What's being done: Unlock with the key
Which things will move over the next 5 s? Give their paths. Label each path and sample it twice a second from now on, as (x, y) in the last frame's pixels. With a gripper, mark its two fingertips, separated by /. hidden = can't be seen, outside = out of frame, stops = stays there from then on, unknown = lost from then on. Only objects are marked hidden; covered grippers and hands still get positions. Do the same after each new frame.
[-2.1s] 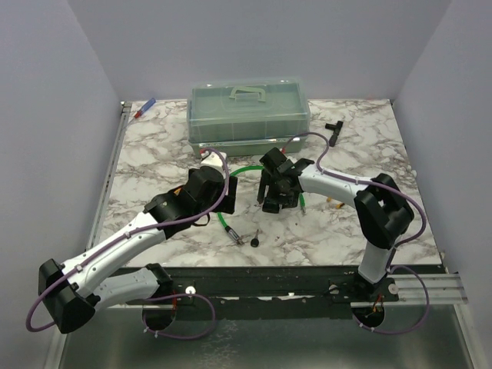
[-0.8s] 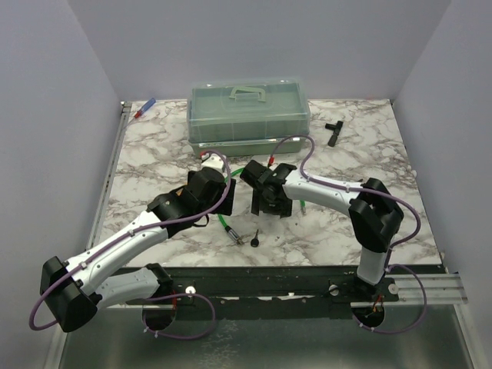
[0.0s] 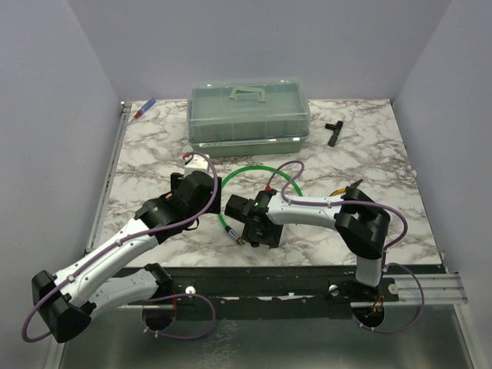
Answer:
black-headed key: (255, 239) (255, 239) (255, 239) (255, 239) hidden hidden hidden hidden hidden (259, 212) (260, 212)
robot's left gripper: (189, 194)/(215, 197) (177, 189)/(205, 188) (177, 188)/(205, 188) (177, 189)/(205, 188) (196, 192)/(221, 191) (233, 199)/(250, 199) (255, 202)/(266, 202) (263, 203)/(267, 203) (267, 204)/(267, 204) (258, 202)/(258, 202) (256, 198)/(256, 198)
robot's right gripper: (253, 239)/(271, 245) (251, 238)/(264, 241) (252, 240)/(262, 241) (254, 241)/(260, 241) (256, 229)/(261, 229) (264, 219)/(269, 218) (264, 216)/(269, 215) (263, 215)/(268, 214) (256, 216)/(277, 210) (258, 225)/(276, 207) (255, 231)/(267, 205)

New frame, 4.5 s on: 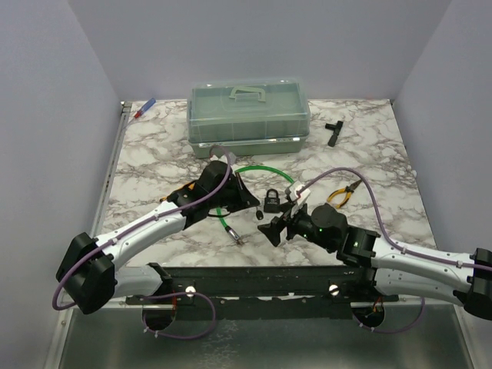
black-headed key: (259, 212) (259, 212) (260, 211) (261, 213) (261, 213) (262, 210) (263, 208) (273, 206) (293, 203) (302, 203) (300, 207)
robot's left gripper: (258, 202)/(258, 202) (256, 198)/(256, 198) (259, 201)/(259, 201) (261, 204)/(261, 204) (261, 204)/(261, 204) (261, 204)/(261, 204) (258, 205)/(262, 201) (243, 207)/(257, 197) (245, 204)/(265, 202) (258, 206)/(281, 208) (265, 206)/(276, 207)
robot's right gripper: (258, 225)/(276, 207) (255, 231)/(267, 205) (254, 237)/(261, 211) (253, 232)/(259, 214) (255, 220)/(260, 209) (258, 215)/(261, 210) (261, 209)/(262, 208) (277, 199)/(277, 198) (296, 197)/(297, 197) (304, 200)/(304, 200) (307, 204)/(307, 204)

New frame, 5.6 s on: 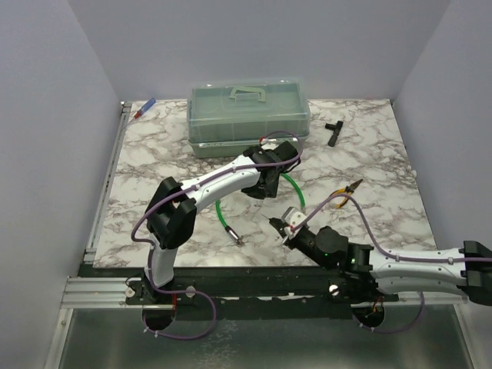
black-headed key: (270, 219) (254, 211) (249, 204) (247, 200) (237, 198) (234, 206) (235, 200) (234, 195) (234, 193) (232, 190) (230, 188)
robot's left gripper: (249, 192)/(264, 195) (238, 190)/(253, 193) (235, 189)/(251, 192) (235, 188)/(251, 191) (228, 188)/(243, 190) (223, 186)/(238, 188) (223, 186)/(238, 188) (223, 186)/(238, 188) (222, 184)/(237, 186) (220, 180)/(235, 182) (221, 178)/(236, 179)
robot's right gripper: (271, 218)/(271, 218) (254, 210)/(254, 210) (248, 205)/(248, 205) (246, 200)/(246, 200) (235, 199)/(235, 199) (235, 206)/(235, 206) (236, 199)/(236, 199) (235, 194)/(235, 194) (234, 192)/(234, 192) (231, 189)/(231, 189) (228, 188)/(229, 188)

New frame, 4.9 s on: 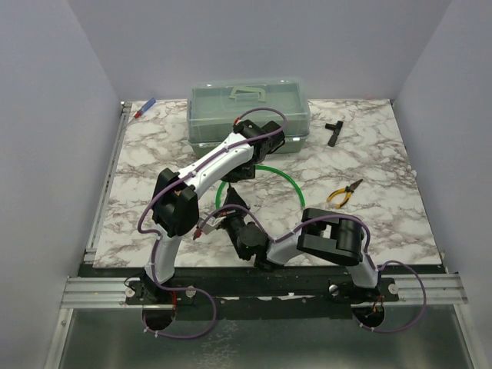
robot's left gripper: (221, 178)/(236, 180) (221, 178)/(236, 179) (224, 183)/(239, 184) (223, 180)/(238, 180) (222, 176)/(238, 174) (216, 177)/(232, 173) (212, 178)/(228, 174) stops

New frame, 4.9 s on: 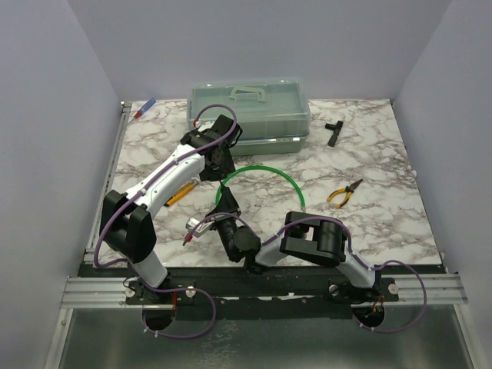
black-headed key: (223, 187) (223, 187) (223, 187) (222, 187) (221, 187) (221, 187) (221, 184) (220, 184) (216, 180) (217, 177) hidden
robot's right gripper: (224, 188)/(224, 188) (224, 188)/(224, 188) (223, 189)/(223, 188) (223, 189)/(223, 189) (221, 189)/(221, 189) (222, 188)/(222, 188) (223, 186)/(223, 186) (221, 185)/(221, 185) (217, 181)/(217, 181) (217, 179)/(217, 179) (219, 176)/(219, 176)

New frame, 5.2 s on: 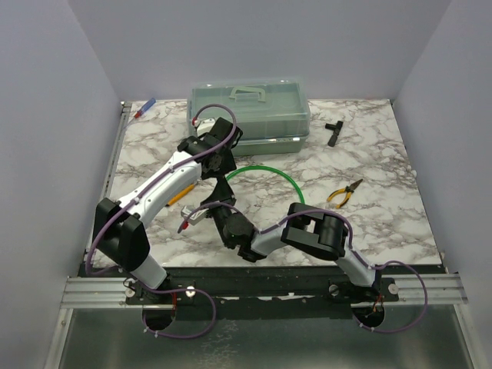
robot's left gripper: (214, 174)/(229, 169) (215, 170)/(231, 165) (218, 169)/(234, 164) (223, 165)/(238, 159) (228, 173)/(243, 167) (229, 174)/(244, 169) (222, 164)/(237, 161) (219, 167)/(235, 168) (222, 169)/(236, 174) (229, 174)/(241, 181) (230, 175)/(243, 182)
robot's right gripper: (220, 175)/(220, 175) (221, 172)/(221, 172) (224, 170)/(224, 170) (228, 166)/(229, 166) (222, 177)/(231, 168) (216, 199)/(223, 187) (206, 223)/(224, 200) (246, 202)/(268, 188) (256, 161)/(272, 161) (244, 175)/(256, 176) (241, 174)/(250, 175)

